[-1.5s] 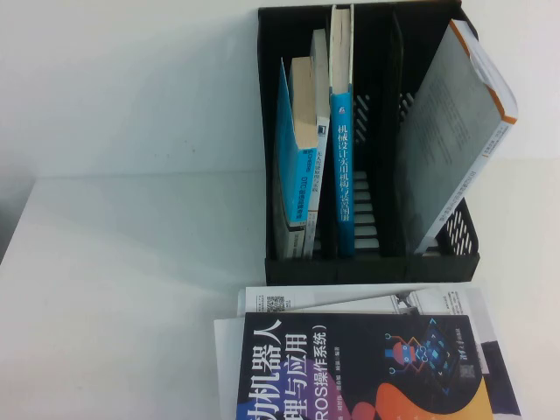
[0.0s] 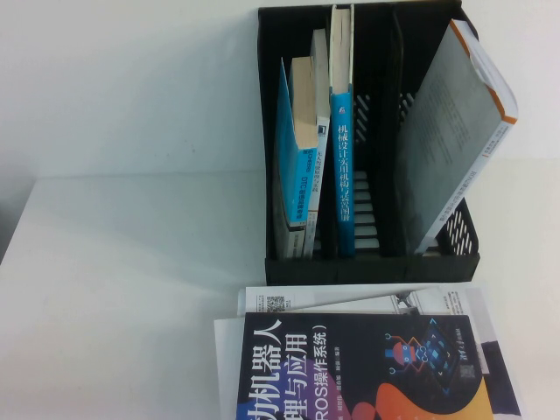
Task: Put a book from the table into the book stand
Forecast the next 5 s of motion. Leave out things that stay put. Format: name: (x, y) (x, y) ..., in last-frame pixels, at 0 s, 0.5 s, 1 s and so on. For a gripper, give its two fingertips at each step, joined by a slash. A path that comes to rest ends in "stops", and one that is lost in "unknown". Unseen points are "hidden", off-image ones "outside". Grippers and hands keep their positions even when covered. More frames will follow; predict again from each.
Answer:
robot's left gripper: outside outside outside outside outside outside outside (63, 362)/(63, 362) (161, 321)/(161, 321) (140, 324)/(140, 324) (130, 353)/(130, 353)
robot's right gripper: outside outside outside outside outside outside outside outside outside (552, 378)/(552, 378) (486, 388)/(486, 388)

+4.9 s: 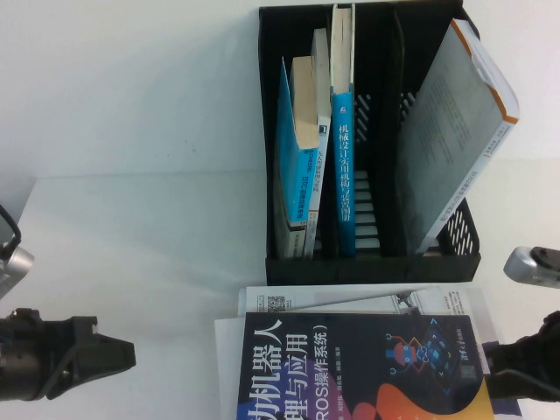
dark ROS robotics book: (363, 392) (339, 391) (315, 391) (303, 390) (300, 391) (299, 391) (299, 391) (299, 391) (298, 391) (293, 378) (291, 305)
robot's left gripper: (131, 352)/(131, 352) (128, 354)/(128, 354) (126, 356)/(126, 356) (154, 392)/(154, 392) (146, 381)/(175, 349) (172, 384)/(205, 357) (202, 384)/(224, 351) (216, 383)/(226, 362) (218, 380)/(221, 374) (210, 373)/(214, 368) (174, 270)/(180, 266)
robot's right gripper: (496, 388)/(496, 388) (444, 385)/(444, 385) (431, 385)/(431, 385) (430, 388)/(430, 388) (428, 395)/(428, 395) (428, 396)/(428, 396) (428, 396)/(428, 396) (428, 396)/(428, 396) (430, 397)/(430, 397) (480, 313)/(480, 313) (542, 315)/(542, 315)

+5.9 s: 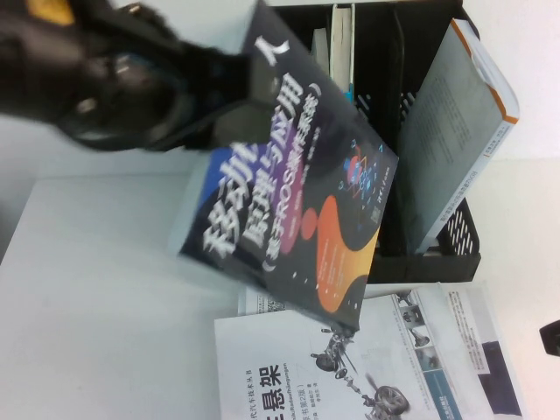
dark ROS robotics book: (287, 175) (337, 92) (331, 109) (332, 103) (330, 89) (342, 113) (348, 130) (353, 146) (354, 146) (356, 145) (363, 141)
robot's left gripper: (244, 117)/(258, 115) (296, 15)/(310, 11) (286, 37)/(300, 35) (282, 29)/(295, 27) (292, 6)/(305, 4) (325, 55)/(336, 55) (297, 20)/(338, 23) (241, 0)/(242, 1) (122, 5)/(122, 5) (94, 151)/(94, 151) (87, 159)/(87, 159)
robot's right gripper: (546, 338)/(546, 338) (548, 345)/(548, 345) (548, 345)/(548, 345) (549, 348)/(549, 348) (549, 348)/(549, 348) (549, 349)/(549, 349) (550, 350)/(550, 350) (472, 323)/(472, 323) (381, 246)/(381, 246) (326, 215)/(326, 215) (330, 145)/(330, 145)

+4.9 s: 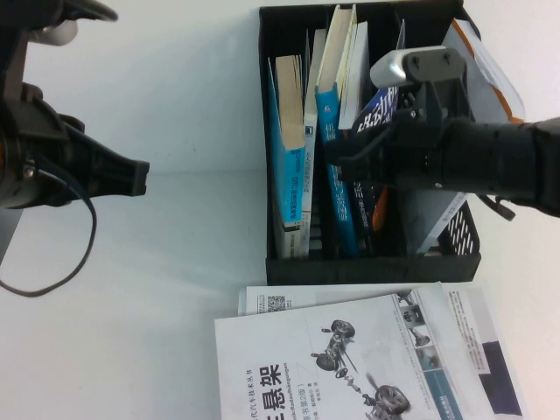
robot's left gripper: (88, 160)/(88, 160) (92, 163)/(92, 163) (153, 219)/(154, 219) (184, 247)/(184, 247) (185, 247)/(185, 247) (183, 247)/(183, 247) outside outside outside stops
robot's right gripper: (333, 150)/(333, 150) (353, 84)/(353, 84) (520, 101)/(520, 101) outside outside outside outside outside outside outside outside

